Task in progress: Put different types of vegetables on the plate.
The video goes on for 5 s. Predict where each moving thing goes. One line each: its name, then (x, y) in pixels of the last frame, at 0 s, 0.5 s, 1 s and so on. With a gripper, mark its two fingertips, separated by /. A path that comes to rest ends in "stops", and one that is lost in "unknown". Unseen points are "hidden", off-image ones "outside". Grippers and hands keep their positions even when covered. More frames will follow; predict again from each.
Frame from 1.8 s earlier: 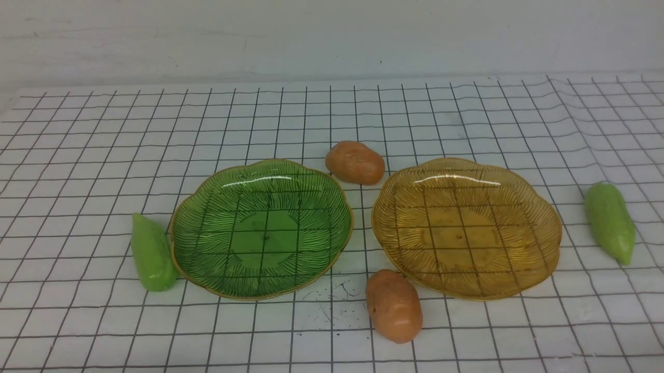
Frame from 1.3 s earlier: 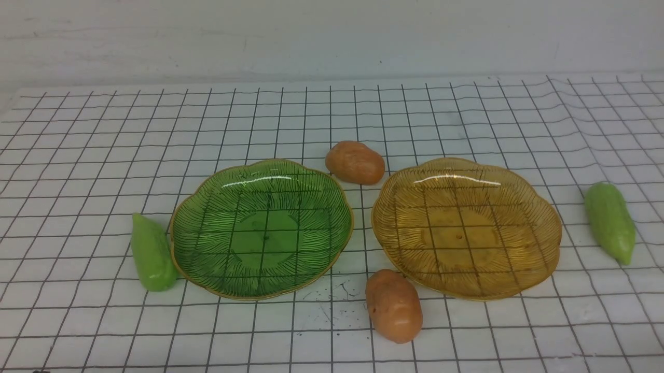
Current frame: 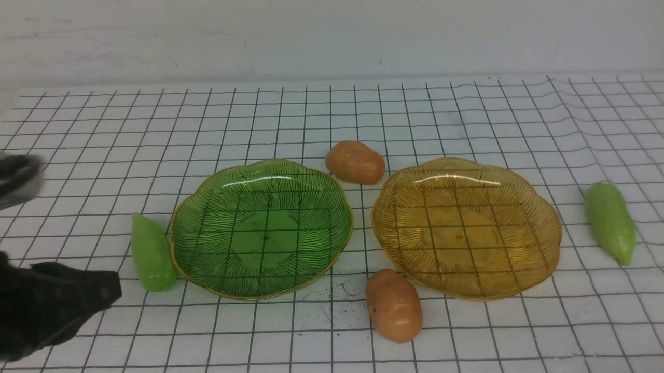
green gourd: (153, 253) (153, 253) (153, 253) (139, 262) (125, 271) (139, 212) (220, 208) (246, 218) stops
green gourd: (611, 222) (611, 222) (611, 222) (611, 222) (611, 222) (611, 222) (611, 222) (611, 222) (529, 189) (425, 148) (308, 210)
robot's left gripper: (119, 285)/(119, 285) (163, 212)/(163, 212) (123, 217)/(123, 217) (118, 224)/(157, 215) (119, 251)/(149, 247) (120, 178)/(152, 178) (221, 165)/(249, 173) (212, 182)/(254, 192) (180, 161)/(180, 161) (87, 195)/(87, 195) (80, 274)/(80, 274)
robot's right gripper: outside outside outside outside outside outside outside (605, 205)/(652, 214) (601, 210)/(631, 217) (473, 96)/(499, 107) (276, 180)/(305, 185)

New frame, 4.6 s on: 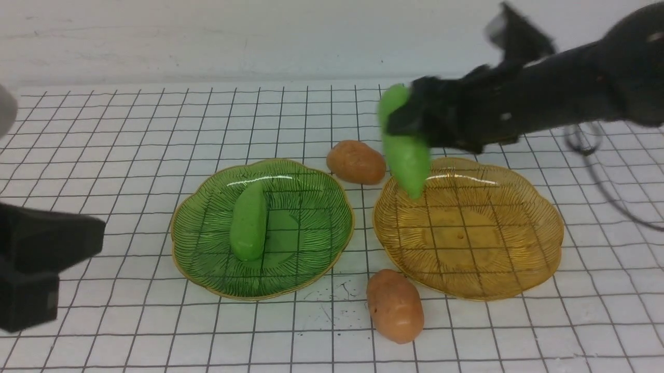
green gourd: (405, 140) (284, 228) stops
brown potato: (394, 306) (394, 306) (394, 306) (394, 306) (393, 306) (407, 288) (425, 264) (426, 245) (415, 228) (405, 211) (450, 230)
robot's left gripper: (92, 226)/(92, 226) (73, 282)/(73, 282) (62, 288)/(62, 288) (59, 282)/(59, 282) (59, 277)/(59, 277) (58, 276)/(58, 276) (58, 276)/(58, 276) (109, 255)/(109, 255) (230, 128)/(230, 128) (351, 86)/(351, 86) (354, 128)/(366, 147)
robot's right gripper: (404, 122)/(429, 131) (266, 191)/(301, 196) (359, 163)/(398, 157) (398, 270)/(440, 258) (377, 310)/(420, 301) (363, 314)/(407, 308) (368, 303)/(408, 295) (507, 221)/(551, 216) (507, 231)/(558, 229) (523, 211)/(558, 205) (539, 194)/(567, 189)

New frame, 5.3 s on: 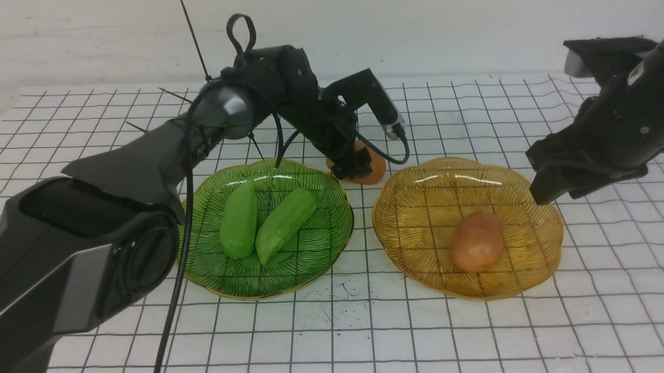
brown potato: (477, 241) (512, 247) (504, 248) stops
brown potato: (356, 163) (351, 162) (366, 157) (427, 174) (420, 217) (413, 197) stops
robot's left gripper: (350, 137)/(368, 173) (351, 146)/(369, 182) (356, 129)/(375, 157) (426, 166)/(450, 193) (409, 188)/(444, 221) (438, 156)/(439, 157) (440, 42)/(440, 42) outside (145, 25)/(145, 25) outside outside
robot's right gripper: (538, 195)/(567, 190) (538, 195)/(567, 190) (535, 195)/(564, 190) (575, 150)/(609, 146) outside outside outside stops

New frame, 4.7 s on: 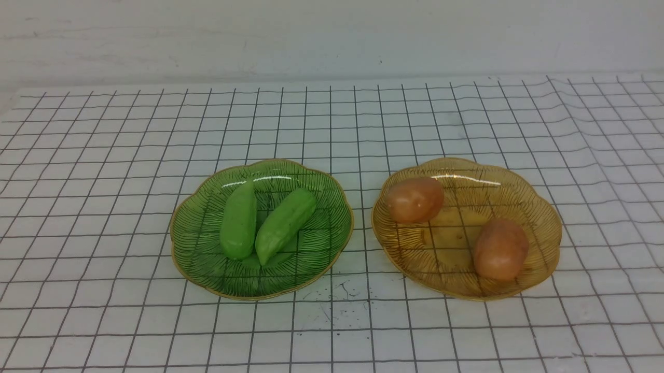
robot's left gripper: outside outside (22, 333)/(22, 333) outside stops

